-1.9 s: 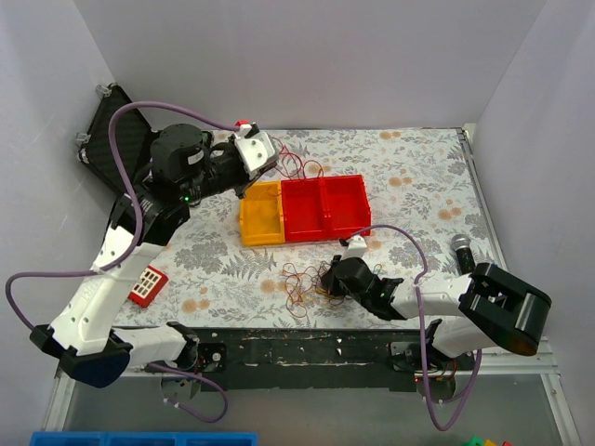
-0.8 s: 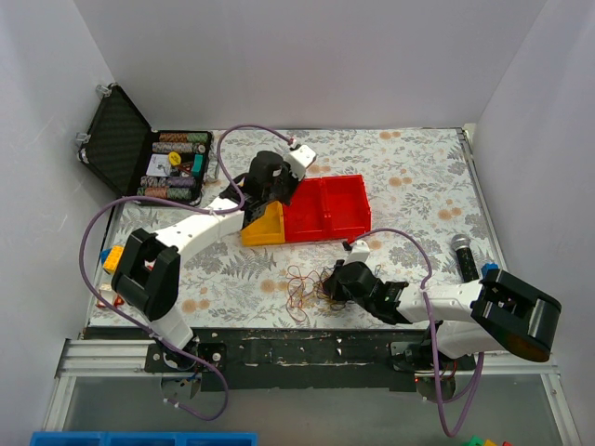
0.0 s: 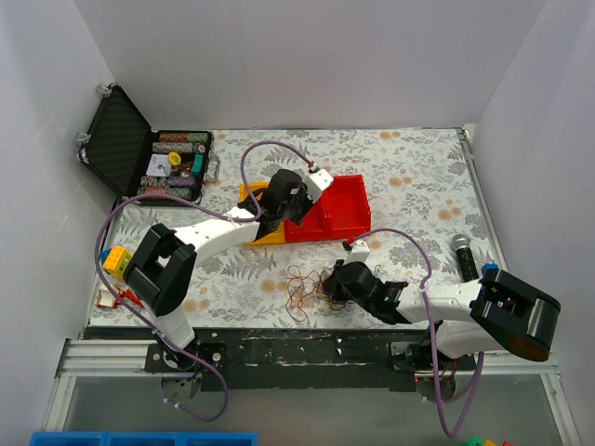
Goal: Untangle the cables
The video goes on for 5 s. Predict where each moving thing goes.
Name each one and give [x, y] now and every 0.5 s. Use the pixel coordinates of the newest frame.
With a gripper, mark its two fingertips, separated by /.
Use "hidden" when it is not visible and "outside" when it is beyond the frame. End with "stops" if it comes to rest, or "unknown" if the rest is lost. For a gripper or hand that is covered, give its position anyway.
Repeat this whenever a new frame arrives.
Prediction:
red cable: [301, 291] [301, 291] [301, 291] [301, 291] [301, 291] [301, 292] [303, 268] [295, 224] [309, 191] [308, 202] [303, 209]
robot's left gripper: [307, 206]/[308, 207] [310, 211]/[318, 223] [302, 190]/[318, 218] [283, 255]/[286, 284] [294, 264]/[296, 283] [296, 277]/[296, 279] [299, 252]/[300, 254] [288, 197]/[289, 199] [300, 154]/[301, 156] [314, 188]/[315, 190] [308, 187]/[310, 189]

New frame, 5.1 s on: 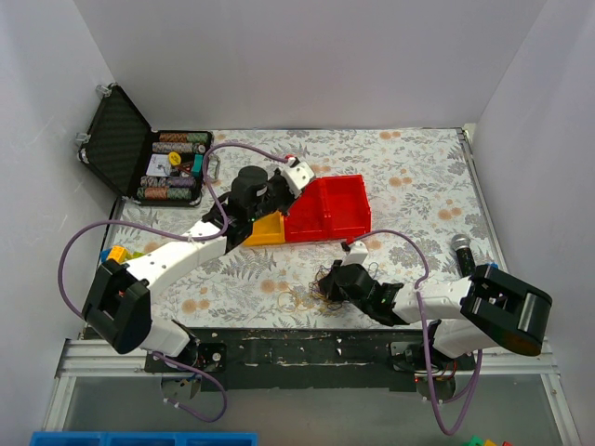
red cable: [303, 218] [303, 218] [303, 218] [303, 218] [303, 218] [303, 218] [303, 218] [303, 218] [302, 220] [299, 228] [296, 231]
red cable: [301, 210] [301, 212] [300, 214] [298, 214] [298, 214] [298, 214] [298, 214] [298, 214] [298, 216] [295, 223] [291, 228]
row of yellow and red bins: [304, 210] [304, 210] [304, 210] [304, 210] [304, 210] [304, 210] [304, 210] [304, 210] [303, 212] [299, 220] [296, 223]
robot's left gripper: [305, 187]/[306, 189] [301, 186]/[302, 187] [305, 196]/[306, 198] [298, 192]/[314, 212] [284, 188]/[303, 208] [283, 181]/[301, 202] [303, 161]/[321, 184] [297, 175]/[309, 196] [301, 185]/[302, 190] [291, 196]/[292, 201] [292, 187]/[293, 204]

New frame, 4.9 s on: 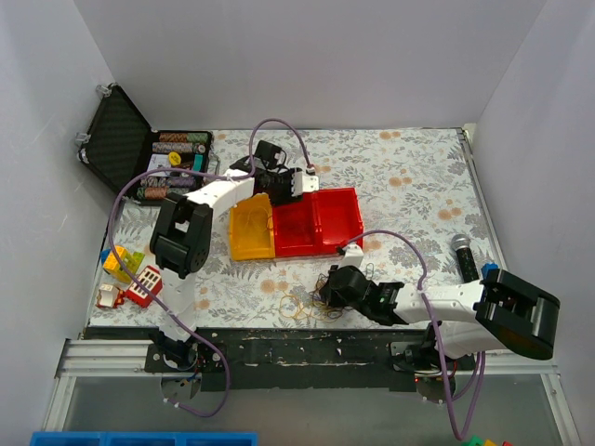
yellow cable: [302, 308] [304, 310] [305, 312] [308, 309] [308, 307] [309, 301] [307, 286] [316, 208] [299, 166] [261, 202] [253, 223]
purple cable: [332, 294] [335, 296] [337, 297] [339, 296] [341, 295] [344, 295] stops
tangle of black, yellow and purple cables: [331, 298] [335, 301] [337, 302] [339, 299] [341, 298] [345, 297] [349, 297] [350, 297] [338, 297] stops
robot's left gripper: [292, 190]/[292, 203] [283, 162]/[289, 193] [294, 275]/[286, 303] [311, 297]/[303, 322] [306, 298]/[304, 313] [300, 298]/[300, 299] [286, 281]/[286, 283] [302, 197]/[303, 200] [307, 147]/[308, 150] [262, 181]/[264, 183] [256, 209]/[257, 210]
robot's right gripper: [322, 291]/[322, 291] [326, 294]/[326, 294] [330, 295]/[330, 295] [332, 289]/[332, 289] [329, 288]/[329, 288] [332, 289]/[333, 289] [334, 288]/[344, 291] [335, 289]/[343, 291] [336, 288]/[337, 289] stops

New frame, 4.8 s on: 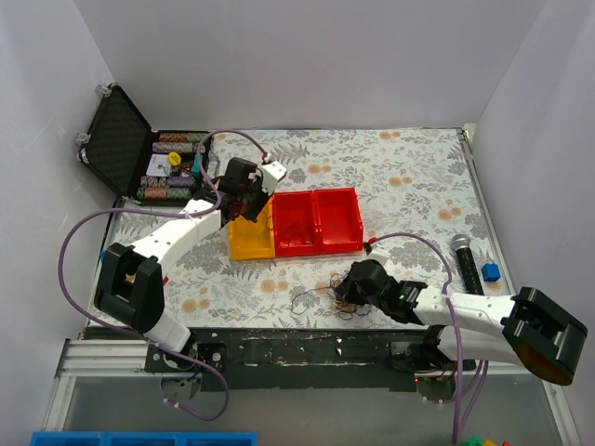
purple cable: [345, 292] [345, 292] [345, 292] [340, 288] [336, 284] [336, 283] [336, 284] [335, 285] [333, 284] [330, 280] [309, 237]
tangle of black, yellow and purple cables: [338, 297] [338, 297] [338, 297] [333, 294] [329, 291] [329, 289] [330, 290] [329, 291] [329, 290] [329, 288] [310, 283]
robot's left gripper: [258, 208]/[259, 209] [251, 222]/[255, 224] [254, 181]/[274, 197] [263, 186]/[278, 209] [272, 214]/[279, 236] [289, 241]/[290, 263] [314, 268]/[313, 292] [330, 272]/[330, 289] [331, 284]/[331, 286] [319, 263]/[319, 266] [298, 219]/[298, 222]
robot's right gripper: [338, 289]/[339, 289] [338, 289]/[339, 289] [340, 290]/[340, 290] [326, 277]/[335, 276] [339, 283]/[353, 281] [350, 298]/[355, 297] [348, 305]/[348, 305] [346, 306]/[346, 306] [346, 305]/[346, 305] [346, 304]/[346, 304] [338, 298]/[338, 298]

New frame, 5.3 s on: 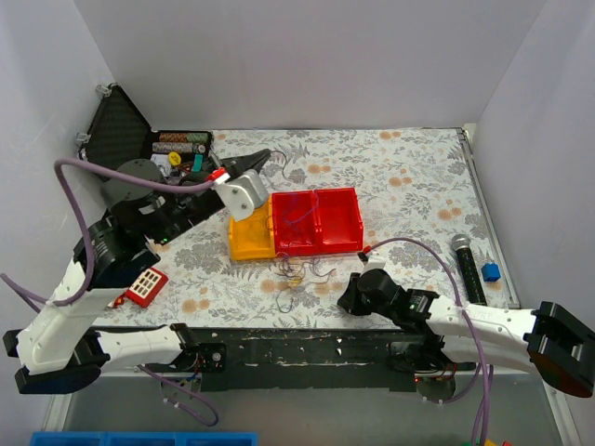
purple cable: [296, 208] [292, 159] [328, 168] [345, 203] [342, 217] [339, 224] stops
tangle of black, yellow and purple cables: [297, 280] [285, 278] stops
robot's left gripper: [272, 150]/[274, 153] [282, 103]/[284, 107] [310, 129]/[311, 132] [348, 182]/[349, 184] [349, 181]/[350, 183] [338, 188]/[339, 189] [337, 194]/[347, 215] [277, 134]/[304, 165] [219, 176]/[251, 199] [211, 191]/[243, 214] [217, 213]/[243, 241]
robot's right gripper: [339, 301]/[341, 301] [340, 300]/[343, 300] [342, 262]/[346, 261] [389, 255]/[393, 256] [396, 253]/[400, 254] [394, 253]/[398, 254] [392, 253]/[394, 253] [345, 259]/[361, 258] [302, 273]/[317, 268] [309, 283]/[309, 283] [308, 287]/[317, 284]

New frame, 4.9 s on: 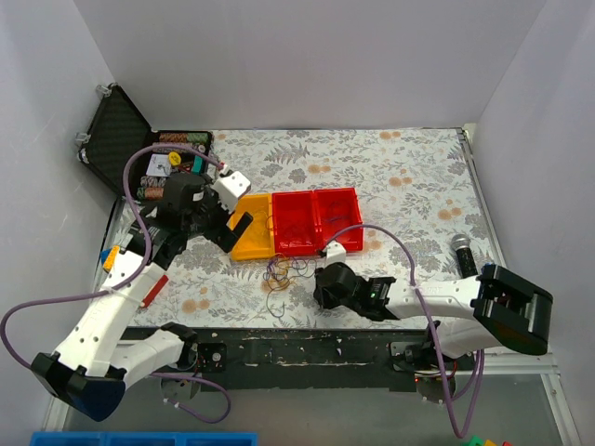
robot's left gripper: [215, 206]/[243, 232] [217, 220]/[241, 249] [228, 224]/[248, 254] [252, 233]/[266, 266] [268, 255]/[274, 289] [270, 257]/[276, 290] [271, 257]/[277, 291] [282, 250]/[286, 283] [286, 258]/[287, 278] stops
robot's right gripper: [314, 293]/[318, 292] [290, 273]/[299, 271] [301, 281]/[301, 281] [330, 298]/[330, 298] [335, 293]/[341, 292] [319, 287]/[329, 285] [315, 289]/[318, 288] [326, 296]/[326, 296] [324, 296]/[333, 295] [312, 282]/[322, 281] [314, 281]/[314, 281]

